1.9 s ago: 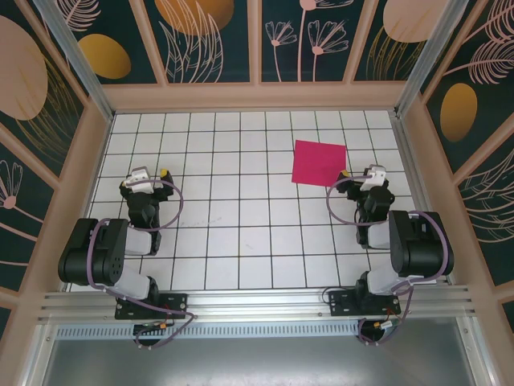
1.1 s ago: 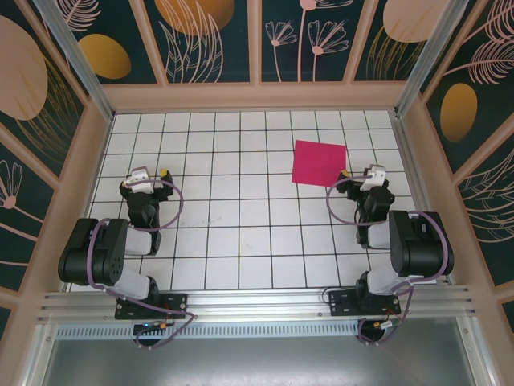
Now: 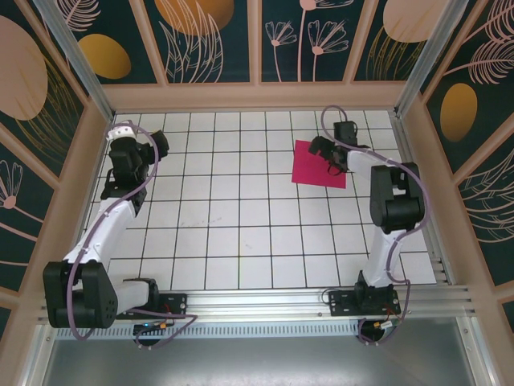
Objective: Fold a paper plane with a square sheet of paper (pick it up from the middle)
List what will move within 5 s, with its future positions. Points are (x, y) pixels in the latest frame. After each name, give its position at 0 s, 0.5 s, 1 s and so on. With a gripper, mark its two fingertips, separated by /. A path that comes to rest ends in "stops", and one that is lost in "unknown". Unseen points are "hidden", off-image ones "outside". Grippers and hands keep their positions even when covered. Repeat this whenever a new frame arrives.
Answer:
red square paper sheet: (320, 164) (311, 168) (291, 203) (290, 224) (290, 224) (290, 223) (268, 209) (265, 201) (273, 201) (278, 201) (279, 200)
robot's left gripper: (127, 146)/(155, 134) (133, 153)/(161, 143) (138, 154)/(165, 144) (140, 154)/(166, 144) (139, 154)/(166, 144) (140, 155)/(167, 145) (146, 155)/(172, 146) (171, 169)/(189, 159) (208, 184)/(223, 174) (251, 199)/(260, 193) (266, 198)/(270, 194)
robot's right gripper: (315, 148)/(336, 160) (296, 153)/(317, 163) (265, 209)/(290, 208) (270, 214)/(297, 210) (276, 224)/(302, 217) (278, 225)/(300, 220) (265, 208)/(270, 209) (265, 198)/(274, 201) (273, 198)/(287, 201) (280, 196)/(292, 201) (281, 195)/(293, 200)

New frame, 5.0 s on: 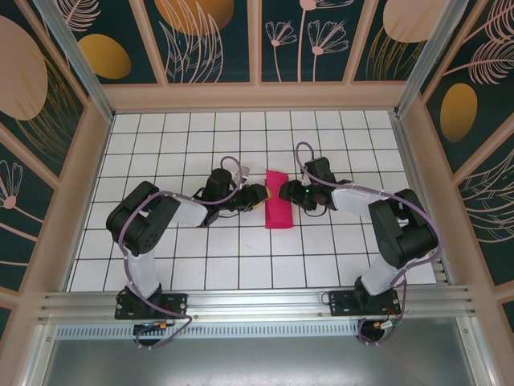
robot's left gripper: (266, 198)/(270, 194) (269, 197)/(271, 195) (280, 190)/(280, 190) (272, 199)/(272, 199) (267, 202)/(268, 202) (262, 199)/(268, 196) (251, 191)/(259, 187) (252, 191)/(258, 187) (253, 192)/(259, 189) (258, 195)/(263, 192) (267, 196)/(270, 194)
robot's right gripper: (281, 195)/(293, 200) (281, 194)/(292, 200) (294, 185)/(305, 192) (290, 194)/(301, 199) (281, 200)/(291, 204) (284, 202)/(292, 204) stops

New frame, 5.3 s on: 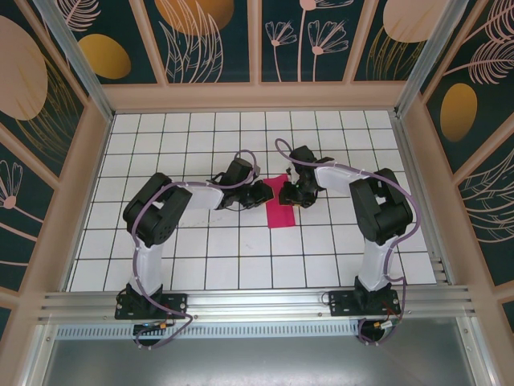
robot's right gripper: (283, 205)/(292, 206) (283, 204)/(292, 205) (282, 189)/(291, 191) (277, 197)/(278, 197) (282, 202)/(283, 202) (296, 195)/(296, 195) (284, 199)/(284, 199) (296, 191)/(297, 191) (281, 189)/(281, 189) (293, 184)/(293, 184) (278, 181)/(279, 181)

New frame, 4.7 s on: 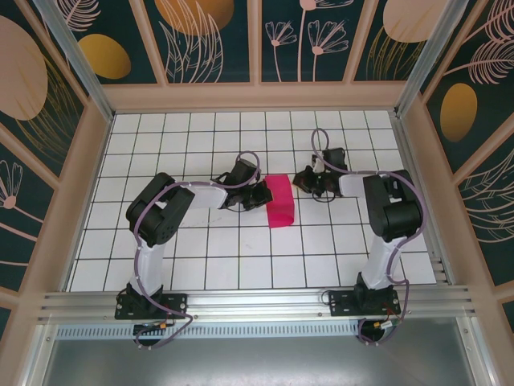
red square paper sheet: (279, 201) (279, 202) (279, 202) (279, 202) (279, 202) (279, 202) (279, 202) (279, 202) (277, 201) (261, 200) (251, 200)
robot's left gripper: (269, 200)/(270, 200) (269, 200)/(270, 200) (269, 200)/(270, 200) (269, 200)/(270, 200) (269, 200)/(270, 200) (269, 200)/(270, 200) (269, 200)/(270, 200) (269, 200)/(270, 200) (268, 198)/(271, 196) (246, 179)/(253, 176) (219, 193)/(226, 189)
robot's right gripper: (293, 182)/(293, 182) (280, 180)/(281, 181) (293, 171)/(293, 171) (284, 197)/(284, 198) (288, 219)/(288, 219) (288, 204)/(289, 204) (288, 210)/(288, 211) (298, 225)/(298, 225) (292, 211)/(293, 211) (277, 219)/(277, 220) (260, 204)/(260, 204)

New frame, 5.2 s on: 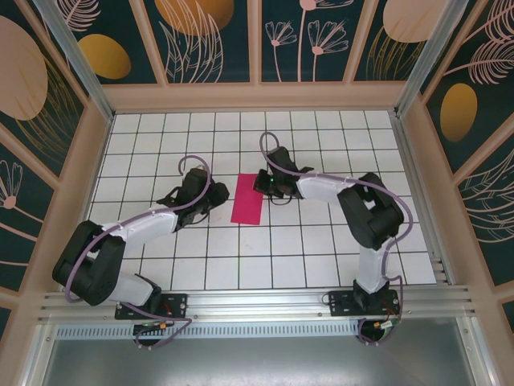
red square paper sheet: (248, 199) (255, 201) (261, 203) (267, 204) stops
robot's left gripper: (216, 195)/(224, 191) (226, 196)/(233, 192) (248, 208)/(253, 206) (267, 213)/(267, 213) (270, 213)/(271, 213) (269, 216)/(269, 216) (269, 216)/(269, 216) (269, 216)/(269, 216) (271, 213)/(271, 213) (281, 203)/(281, 203) (280, 207)/(280, 207)
robot's right gripper: (257, 187)/(257, 187) (265, 183)/(265, 183) (288, 202)/(289, 203) (276, 205)/(277, 205) (275, 210)/(276, 210) (277, 210)/(277, 210) (288, 199)/(289, 200) (302, 189)/(302, 189) (289, 192)/(289, 192) (286, 199)/(286, 200) (285, 199)/(286, 199)

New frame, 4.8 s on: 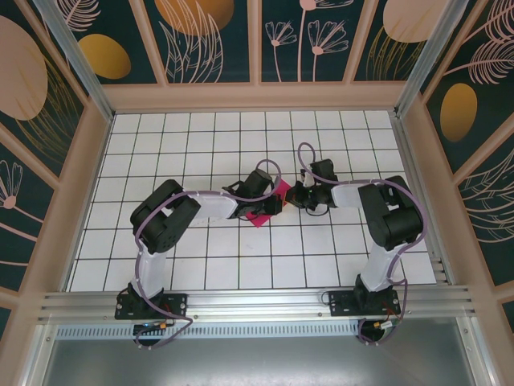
robot's left gripper: (280, 207)/(280, 207) (278, 210)/(279, 210) (272, 219)/(272, 219) (262, 224)/(262, 224) (255, 228)/(255, 228) (219, 195)/(227, 193) (210, 200)/(219, 196) (213, 204)/(222, 199) (230, 210)/(240, 203) (238, 211)/(250, 204) (242, 221)/(256, 214)
robot's right gripper: (285, 199)/(286, 199) (285, 199)/(285, 199) (285, 199)/(285, 199) (284, 199)/(284, 199) (283, 198)/(283, 198) (264, 191)/(266, 191) (245, 204)/(246, 204) (252, 218)/(255, 218) (272, 196)/(279, 198) stops

